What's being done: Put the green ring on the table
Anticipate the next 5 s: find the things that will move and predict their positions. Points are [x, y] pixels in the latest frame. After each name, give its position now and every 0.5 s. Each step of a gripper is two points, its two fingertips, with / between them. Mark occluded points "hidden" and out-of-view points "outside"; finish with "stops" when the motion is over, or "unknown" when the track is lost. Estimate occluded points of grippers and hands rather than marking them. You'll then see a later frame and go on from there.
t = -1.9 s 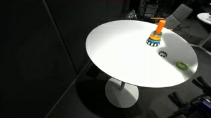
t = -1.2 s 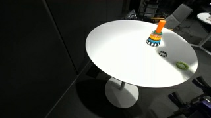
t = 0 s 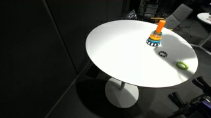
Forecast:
gripper: outside outside [206, 2]/[196, 2] [192, 14]/[182, 15] [182, 21]/[172, 23] [177, 25]/[167, 27] [173, 28]/[164, 30] [169, 30]/[160, 31] [167, 31]/[158, 32] [166, 32]/[157, 33] [165, 32]/[156, 33]

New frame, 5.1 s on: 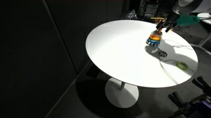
dark green ring: [158, 33] [158, 33] [158, 32] [158, 32] [157, 31] [159, 26] [161, 20] [163, 16] [166, 20] [169, 28] [169, 36]
gripper: [165, 32]/[156, 33] [165, 33]/[156, 34] [162, 34]/[156, 34] [162, 33]/[156, 34] [162, 32]/[156, 33] [164, 28]/[158, 28] [167, 23]/[160, 23] [169, 17]/[162, 17] [173, 22]/[167, 23] [177, 31]/[171, 32] [177, 40]/[171, 40]

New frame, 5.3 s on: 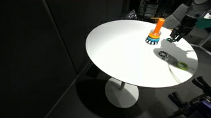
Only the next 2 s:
dark green ring: [169, 40] [172, 50] [177, 52] stops
gripper: [176, 41]/[170, 42] [181, 43]/[172, 45] [188, 39]/[179, 42] [198, 31]/[188, 33] [208, 20]/[197, 23]

